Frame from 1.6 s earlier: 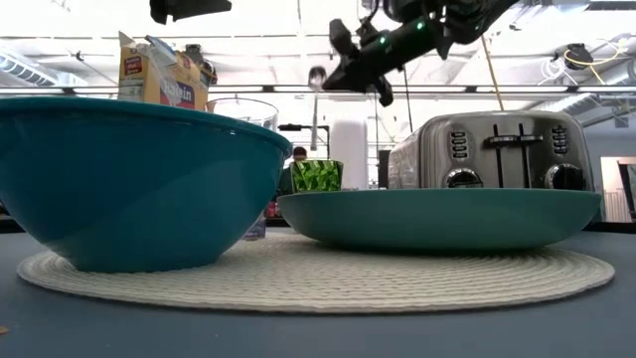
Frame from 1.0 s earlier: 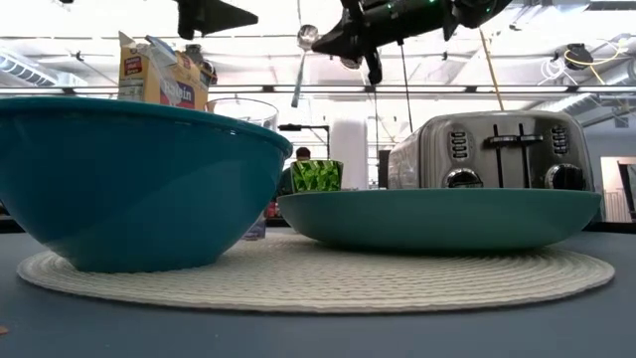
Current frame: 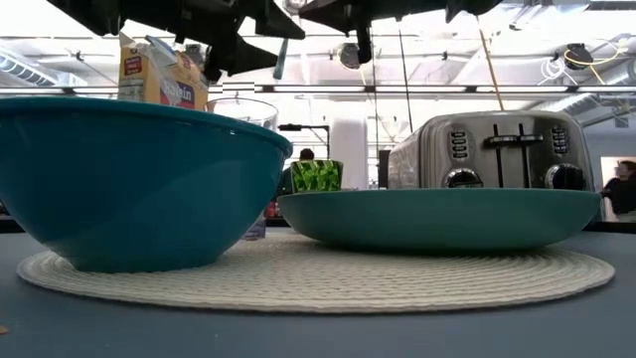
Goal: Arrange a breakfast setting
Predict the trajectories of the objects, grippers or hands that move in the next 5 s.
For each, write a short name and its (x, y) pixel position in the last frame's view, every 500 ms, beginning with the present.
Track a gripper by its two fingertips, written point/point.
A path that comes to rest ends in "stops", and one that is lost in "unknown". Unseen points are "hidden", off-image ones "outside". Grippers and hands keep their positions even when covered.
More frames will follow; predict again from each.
metal spoon with teal handle: (286, 33) (287, 32) (286, 31) (284, 28) (281, 25) (200, 3) hidden hidden hidden hidden hidden
robot's left gripper: (280, 60)/(300, 35) (286, 54)/(294, 44) (288, 52)/(292, 47) (288, 51)/(290, 48) (285, 43)/(287, 40) (222, 18)/(223, 14) outside (68, 109)/(71, 102) (10, 211)/(16, 206) (5, 243)/(13, 238) (12, 242)/(20, 238)
robot's right gripper: (300, 11)/(300, 11) (300, 11)/(300, 11) (300, 11)/(300, 11) (300, 10)/(300, 10) outside outside outside stops

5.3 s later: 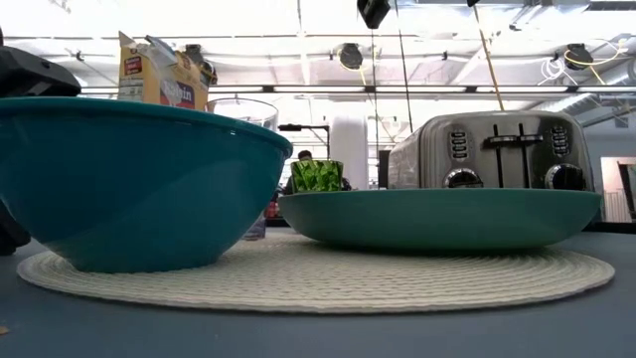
robot's left gripper: (12, 243)/(20, 238) (6, 247)/(29, 232) outside/(13, 223) (31, 96)/(42, 67) outside outside (168, 24)/(170, 16) (164, 68)/(165, 61) (161, 86)/(163, 80) stops
robot's right gripper: outside outside outside outside outside outside (432, 15)/(432, 15) (455, 12)/(455, 12) outside/(463, 0) (478, 5)/(478, 5) (473, 42)/(473, 42)

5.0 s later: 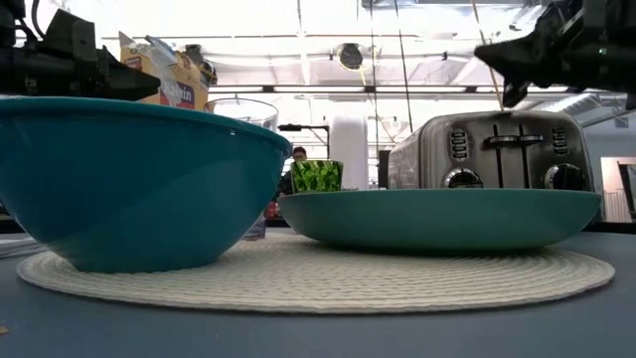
robot's left gripper: (160, 90)/(162, 84) (160, 90)/(162, 84) (160, 90)/(162, 84) (160, 90)/(162, 84) (160, 103)/(162, 97) stops
robot's right gripper: (473, 42)/(473, 42) (469, 65)/(469, 65) (472, 88)/(472, 88) (476, 89)/(476, 89) (481, 109)/(480, 109) (484, 123)/(484, 123) (484, 117)/(483, 117) (486, 95)/(485, 96) (489, 79)/(489, 79) stops

